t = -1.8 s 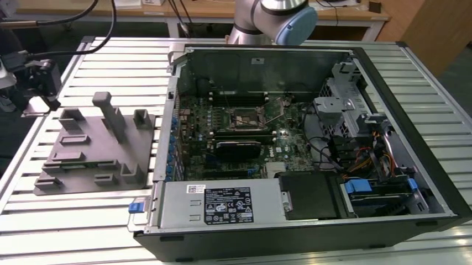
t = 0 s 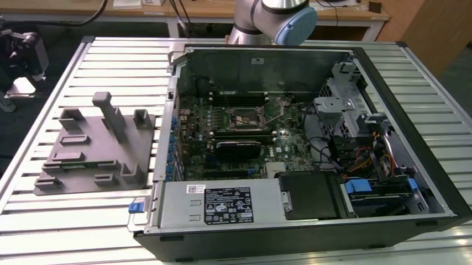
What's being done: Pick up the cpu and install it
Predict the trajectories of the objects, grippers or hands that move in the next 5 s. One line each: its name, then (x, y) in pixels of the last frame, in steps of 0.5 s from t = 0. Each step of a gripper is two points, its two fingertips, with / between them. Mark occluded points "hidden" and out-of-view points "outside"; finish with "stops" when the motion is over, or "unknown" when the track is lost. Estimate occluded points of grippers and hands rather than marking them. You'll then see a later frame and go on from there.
silver square CPU: (21, 87) (16, 79) (10, 72) (6, 64) (1, 56) (9, 56) (16, 56) (23, 57) (31, 57) (39, 57) (48, 57)
gripper: (47, 95)/(20, 95) (42, 89)/(15, 89) (37, 82)/(9, 82) (30, 73)/(1, 73) (26, 67)/outside (34, 67)/(4, 67) (42, 67)/(12, 67) (50, 67)/(20, 67) (57, 67)/(28, 67) (65, 67)/(36, 67) (73, 67)/(44, 67)

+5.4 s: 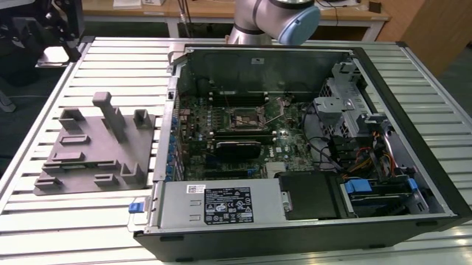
silver square CPU: (55, 57) (62, 57) (71, 57) (80, 57) (88, 57) (96, 57) (105, 57) (113, 57) (122, 57) (131, 57) (143, 57)
gripper: (79, 67)/(50, 67) (87, 67)/(58, 67) (95, 67)/(66, 67) (102, 66)/(74, 66) (110, 66)/(82, 66) (117, 66)/(89, 66) (126, 66)/(98, 66) (135, 66)/(107, 66) (141, 66)/(113, 66) (150, 66)/(123, 66) (162, 66)/(135, 66)

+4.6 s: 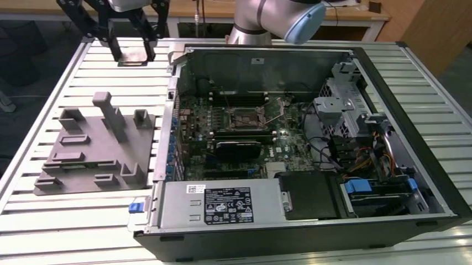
silver square CPU: (133, 57) (145, 57) (152, 57) (160, 58) (172, 59) (185, 60) (197, 60) (207, 61) (217, 61) (227, 62) (237, 62)
gripper: (153, 66)/(125, 66) (164, 66)/(137, 66) (170, 67)/(143, 66) (177, 68)/(150, 67) (189, 69)/(163, 68) (201, 70)/(176, 70) (212, 70)/(187, 70) (221, 70)/(197, 70) (231, 71)/(206, 70) (239, 71)/(215, 71) (249, 71)/(225, 71)

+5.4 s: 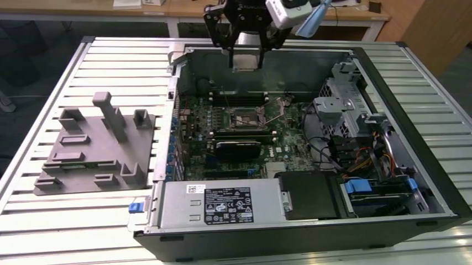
silver square CPU: (245, 63) (253, 63) (258, 63) (260, 63) (260, 64) (260, 64) stops
gripper: (257, 72)/(233, 71) (265, 72)/(242, 71) (269, 72)/(245, 71) (270, 72)/(246, 71) (270, 73)/(247, 71) (270, 74)/(247, 70) (270, 75)/(248, 70) (270, 77)/(248, 70) (270, 78)/(249, 70) stops

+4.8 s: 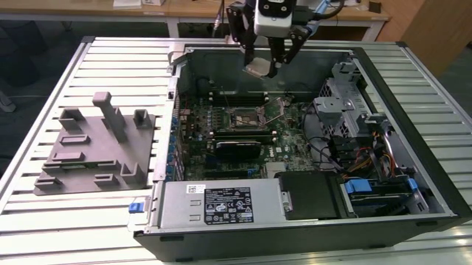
gripper: (270, 80)/(250, 71) (269, 82)/(250, 71) (269, 83)/(251, 71) (268, 84)/(252, 72) (267, 85)/(253, 72) (267, 87)/(254, 73) (266, 88)/(255, 73) (265, 88)/(256, 74) stops

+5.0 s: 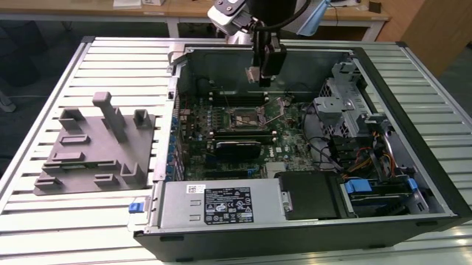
silver square CPU: (258, 75) (257, 73) (255, 71) (253, 73) (251, 76) (250, 78) (250, 80) (249, 81) (249, 83) (249, 86) (249, 90)
gripper: (262, 90)/(258, 75) (261, 87)/(256, 72) (258, 86)/(254, 72) (255, 88)/(251, 74) (253, 90)/(250, 76) (252, 93)/(249, 79) (251, 94)/(248, 80) (250, 95)/(248, 81) (250, 97)/(247, 83) (251, 99)/(248, 85) (251, 102)/(248, 89)

